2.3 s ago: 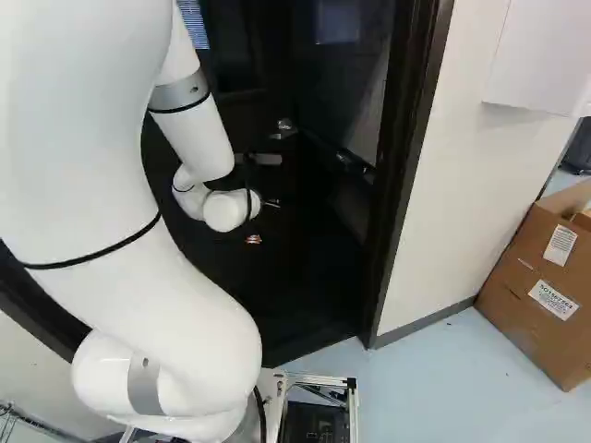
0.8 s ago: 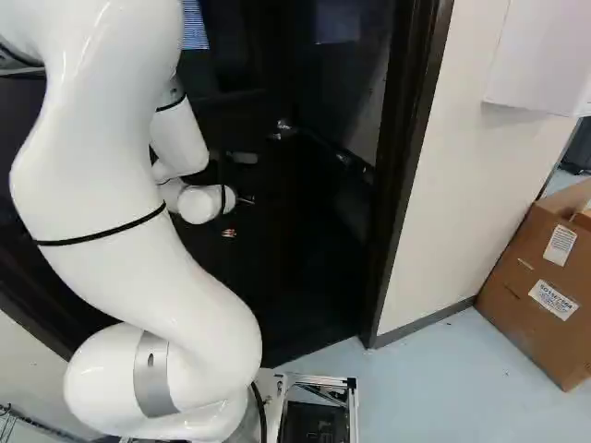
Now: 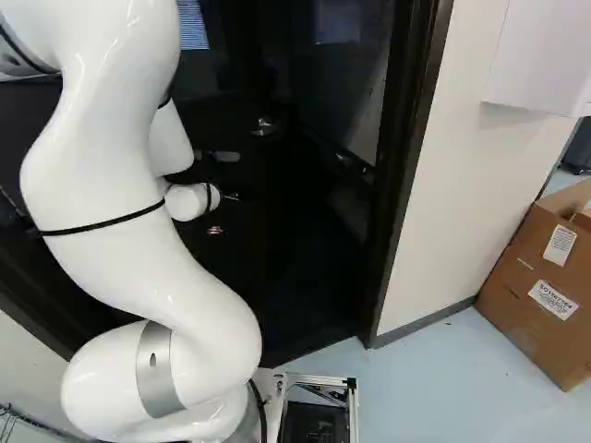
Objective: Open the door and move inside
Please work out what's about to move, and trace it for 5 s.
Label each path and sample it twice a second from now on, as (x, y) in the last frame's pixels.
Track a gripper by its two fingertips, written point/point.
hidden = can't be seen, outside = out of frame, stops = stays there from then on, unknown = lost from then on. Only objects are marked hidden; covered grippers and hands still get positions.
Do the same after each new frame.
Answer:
dark door with window and metal handle: (169, 173) (161, 171) (152, 169) (144, 168) (136, 167) (126, 166) (117, 166) (110, 166) (103, 166) (99, 166) (96, 166)
black robot gripper: (241, 183)/(232, 180) (230, 181)/(221, 178) (221, 179)/(211, 176) (212, 177)/(203, 175) (203, 176)/(195, 174) (193, 175)/(185, 174) (185, 175)/(177, 173) (178, 174)/(170, 173) (177, 174)/(170, 173) (185, 174)/(178, 172) (196, 173)/(188, 171)

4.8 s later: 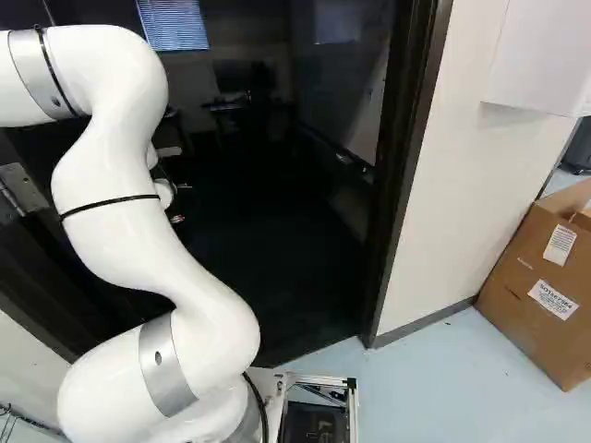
black robot gripper: (192, 174)/(184, 172) (202, 173)/(194, 171) (214, 173)/(205, 171) (225, 173)/(217, 171) (236, 173)/(228, 171) (246, 173)/(237, 171) (255, 173)/(246, 171) (263, 175)/(254, 172) (270, 177)/(261, 174) (275, 179)/(266, 176) (275, 179)/(266, 176)

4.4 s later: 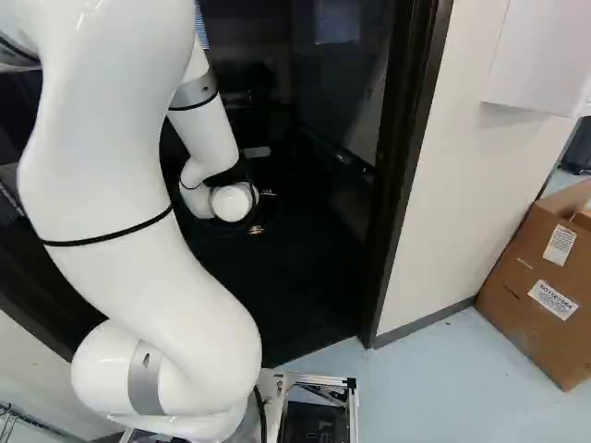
dark door with window and metal handle: (95, 166) (95, 170) (94, 174) (98, 185) (101, 196) (106, 210) (107, 226) (100, 240) (92, 253) (84, 265) (74, 280)

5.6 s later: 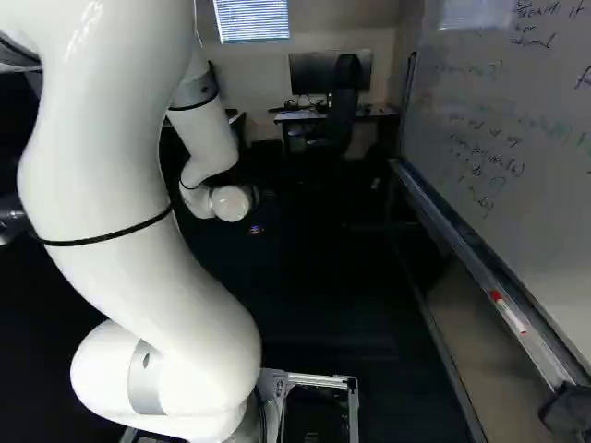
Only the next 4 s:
dark door with window and metal handle: (61, 305) (47, 343) (44, 354) stops
black robot gripper: (275, 179)/(266, 176) (275, 179)/(266, 176) (275, 179)/(266, 176) (277, 181)/(267, 178) (282, 187)/(272, 184) (288, 194)/(277, 191) (293, 200)/(280, 196) (295, 205)/(282, 201) (298, 209)/(284, 205)

